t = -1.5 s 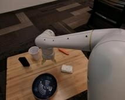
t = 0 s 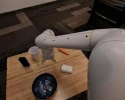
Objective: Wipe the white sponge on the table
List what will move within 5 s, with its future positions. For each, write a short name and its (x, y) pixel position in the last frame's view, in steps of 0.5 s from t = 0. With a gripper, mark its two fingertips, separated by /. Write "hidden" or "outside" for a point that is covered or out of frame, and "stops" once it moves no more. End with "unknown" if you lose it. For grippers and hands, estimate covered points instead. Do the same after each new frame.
robot's right gripper: (44, 66)/(56, 65) (44, 66)/(56, 65) (48, 66)/(60, 65) (58, 66)/(69, 63) (62, 66)/(71, 59) (62, 66)/(70, 59) (63, 68)/(69, 59) (66, 69)/(69, 59) (66, 70)/(68, 59) (63, 72)/(65, 61) (65, 68)/(65, 66)

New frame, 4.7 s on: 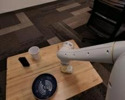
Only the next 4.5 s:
white sponge: (67, 69) (67, 69) (66, 69) (65, 69) (62, 66) (65, 68) (71, 74) (65, 73) stops
robot's right gripper: (63, 71)/(65, 63) (65, 68)/(65, 67) (65, 70)/(66, 69) (60, 70)/(60, 69) (61, 65)/(61, 65) (68, 68)/(68, 67) (72, 75)/(72, 74) (57, 69)/(57, 68) (59, 65)/(59, 64) (59, 70)/(58, 60)

